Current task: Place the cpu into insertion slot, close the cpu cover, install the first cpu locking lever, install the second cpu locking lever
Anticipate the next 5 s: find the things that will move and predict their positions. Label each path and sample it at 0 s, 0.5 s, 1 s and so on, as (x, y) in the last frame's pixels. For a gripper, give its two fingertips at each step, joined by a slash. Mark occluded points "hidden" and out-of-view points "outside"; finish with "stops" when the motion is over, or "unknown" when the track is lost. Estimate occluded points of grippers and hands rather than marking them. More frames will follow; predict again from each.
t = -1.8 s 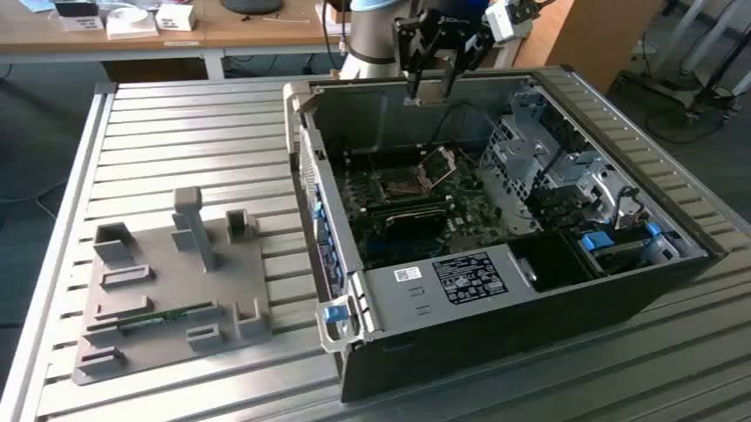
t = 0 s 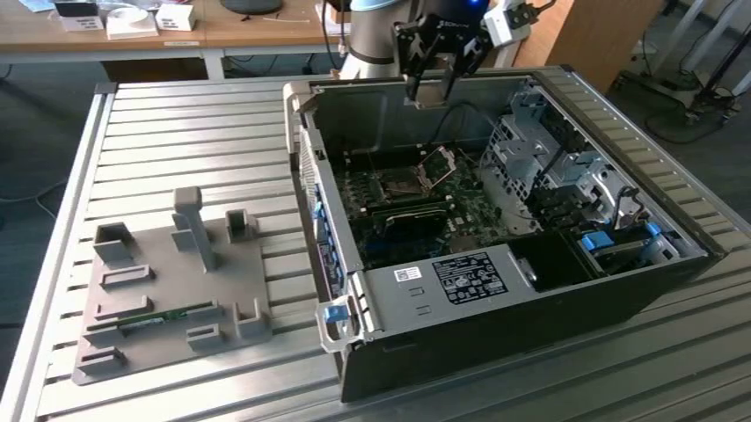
gripper: (441, 97)/(413, 99) (441, 98)/(413, 100) (440, 99)/(413, 101) (440, 101)/(412, 103) (440, 102)/(412, 103) (439, 103)/(411, 105) (436, 105)/(409, 107) stops

